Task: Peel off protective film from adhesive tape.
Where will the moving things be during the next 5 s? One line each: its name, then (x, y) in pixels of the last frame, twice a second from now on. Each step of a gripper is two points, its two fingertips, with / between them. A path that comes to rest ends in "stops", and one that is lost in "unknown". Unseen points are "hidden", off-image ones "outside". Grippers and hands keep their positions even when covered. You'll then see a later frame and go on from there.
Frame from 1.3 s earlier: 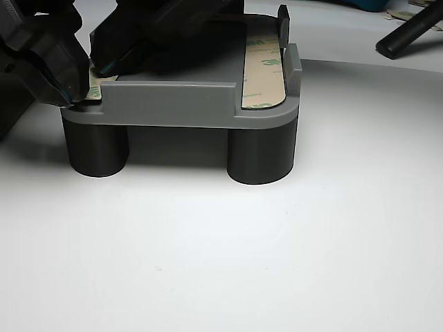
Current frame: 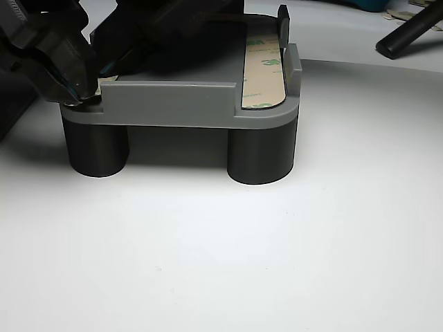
left gripper: (77, 104)/(86, 100) (75, 105)/(84, 100) (74, 105)/(83, 101) (72, 106)/(81, 102) (73, 101)/(82, 97) (73, 99)/(82, 94) (72, 99)/(81, 94) (70, 100)/(79, 95) (68, 101)/(77, 96) stops

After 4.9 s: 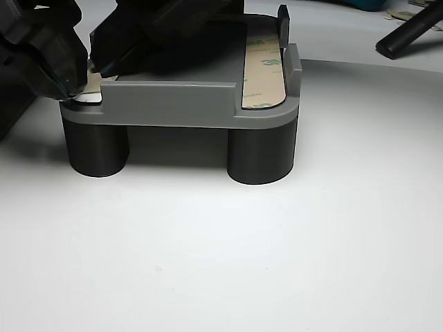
left gripper: (66, 100)/(75, 95) (66, 99)/(75, 94) (68, 100)/(77, 96) (70, 103)/(79, 99) (72, 105)/(81, 101) (74, 105)/(83, 101) (75, 105)/(84, 101) (67, 104)/(76, 100) (59, 103)/(68, 99) outside outside

